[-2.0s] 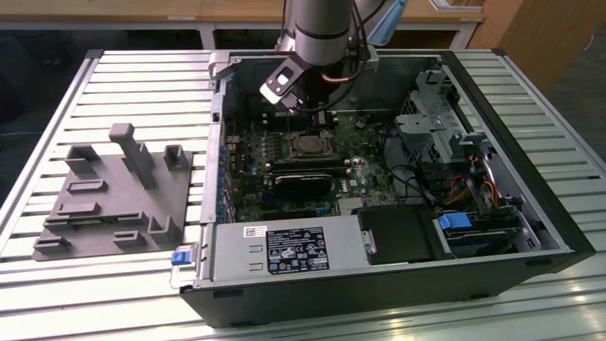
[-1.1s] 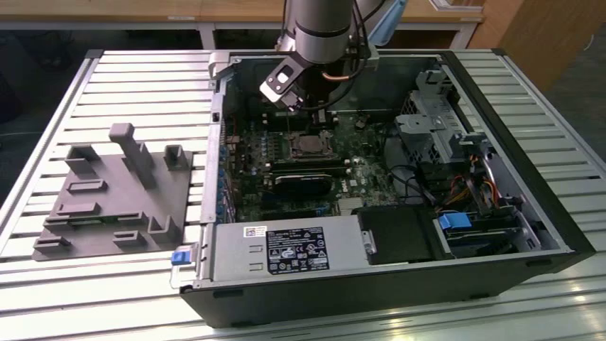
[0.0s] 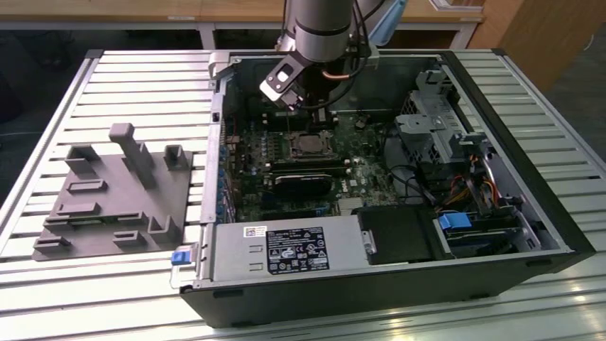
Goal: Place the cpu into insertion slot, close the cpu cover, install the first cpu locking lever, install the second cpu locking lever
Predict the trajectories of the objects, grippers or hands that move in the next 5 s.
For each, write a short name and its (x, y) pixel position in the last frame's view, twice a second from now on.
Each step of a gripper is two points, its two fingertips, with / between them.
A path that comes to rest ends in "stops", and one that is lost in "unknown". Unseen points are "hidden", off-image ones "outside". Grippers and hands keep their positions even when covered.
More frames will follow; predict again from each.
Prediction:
gripper: (314, 138)/(314, 138) (314, 138)/(314, 137) (314, 137)/(314, 137) (314, 134)/(314, 134) (315, 132)/(314, 131) (315, 128)/(315, 128) (315, 125)/(315, 124) (316, 120)/(316, 120) stops

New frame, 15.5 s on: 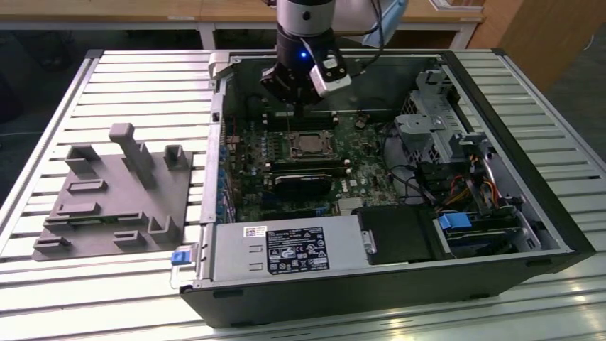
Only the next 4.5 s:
thin metal cpu locking lever: (288, 118) (288, 118) (288, 118) (288, 118) (288, 118) (288, 118) (288, 118) (289, 118) (293, 120) (302, 123)
gripper: (299, 125)/(298, 125) (293, 126)/(293, 126) (291, 126)/(291, 126) (287, 126)/(286, 126) (283, 125)/(283, 125) (282, 123)/(281, 123) (281, 122)/(281, 122) (283, 121)/(282, 121) (287, 119)/(287, 119) (296, 120)/(296, 120)

